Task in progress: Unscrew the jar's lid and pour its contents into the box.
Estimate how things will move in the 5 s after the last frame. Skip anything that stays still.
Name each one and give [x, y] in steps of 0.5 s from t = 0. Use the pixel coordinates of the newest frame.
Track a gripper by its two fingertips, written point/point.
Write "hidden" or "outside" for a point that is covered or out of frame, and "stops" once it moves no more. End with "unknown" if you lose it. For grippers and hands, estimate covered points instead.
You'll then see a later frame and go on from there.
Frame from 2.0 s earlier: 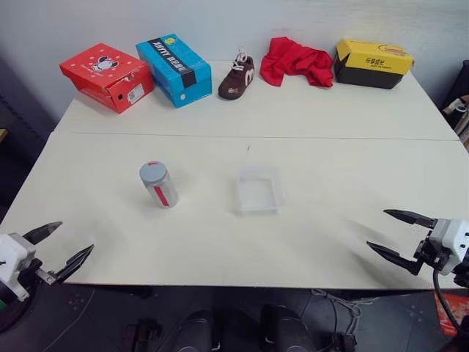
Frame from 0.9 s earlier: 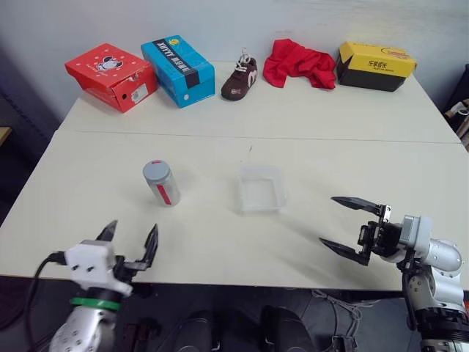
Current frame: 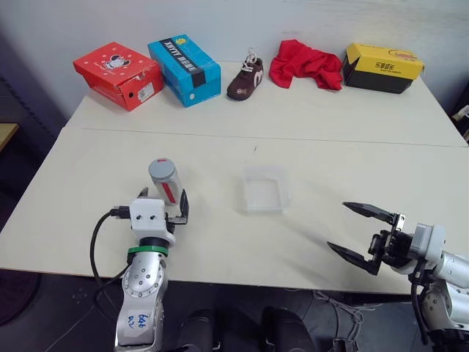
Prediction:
silver jar with red stripe: [167, 183] [166, 183] [169, 182] [171, 168] [228, 184] [236, 189] [238, 193] [239, 196] [244, 213] [234, 182] [244, 187]
gray jar lid: [162, 169] [161, 169] [163, 168] [162, 149] [226, 164] [234, 171] [238, 175] [240, 178] [246, 197] [234, 161] [245, 166]
left gripper: [147, 187]/[184, 188] [149, 172]/[185, 174] [155, 169]/[180, 169] [171, 152]/[188, 166] [234, 163]/[241, 192] [242, 168]/[248, 199] [245, 172]/[251, 205] [247, 175]/[254, 206] [255, 192]/[259, 230] [242, 161]/[249, 190] [253, 166]/[261, 195]
right gripper: [342, 203]/[327, 242] [345, 199]/[326, 237] [344, 191]/[323, 229] [320, 155]/[300, 193] [249, 145]/[232, 185] [234, 150]/[220, 189] [228, 147]/[213, 186] [225, 158]/[218, 186] [222, 179]/[229, 219] [244, 133]/[235, 180] [226, 132]/[218, 176]

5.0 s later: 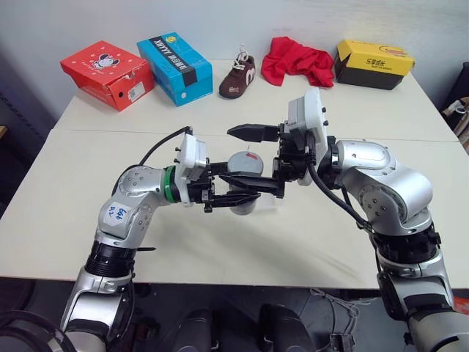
gray jar lid: [245, 166] [244, 168] [243, 169] [243, 169] [246, 170] [245, 169] [245, 169] [243, 172] [245, 164] [246, 156] [277, 151]
right gripper: [226, 132]/[218, 176] [230, 136]/[222, 178] [247, 141]/[240, 180] [266, 140]/[259, 179] [235, 138]/[226, 179] [226, 137]/[215, 177] [237, 142]/[226, 179] [245, 152]/[237, 190] [238, 144]/[233, 175] [231, 135]/[228, 160] [262, 128]/[257, 149]

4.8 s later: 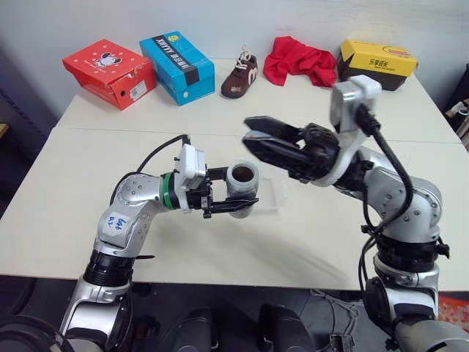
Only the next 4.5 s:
silver jar with red stripe: [242, 190] [235, 171] [229, 152] [229, 134] [250, 129] [267, 125] [239, 124] [210, 123] [125, 167] [105, 178]
gray jar lid: [261, 142] [300, 166] [339, 191] [374, 213] [381, 216] [387, 219] [378, 213] [369, 207] stops
left gripper: [251, 171]/[259, 199] [244, 155]/[251, 182] [237, 139]/[244, 164] [238, 120]/[243, 146] [262, 130]/[267, 138] [282, 137]/[288, 131] [245, 125]/[257, 129] [208, 112]/[226, 126] [112, 157]/[139, 158] [90, 173]/[128, 174]
right gripper: [244, 120]/[242, 140] [289, 140]/[279, 163] [334, 160]/[316, 185] [363, 177]/[339, 207] [364, 193]/[340, 219] [365, 206]/[340, 229] [358, 199]/[334, 226] [350, 193]/[328, 224] [316, 181]/[300, 220] [307, 181]/[293, 220]

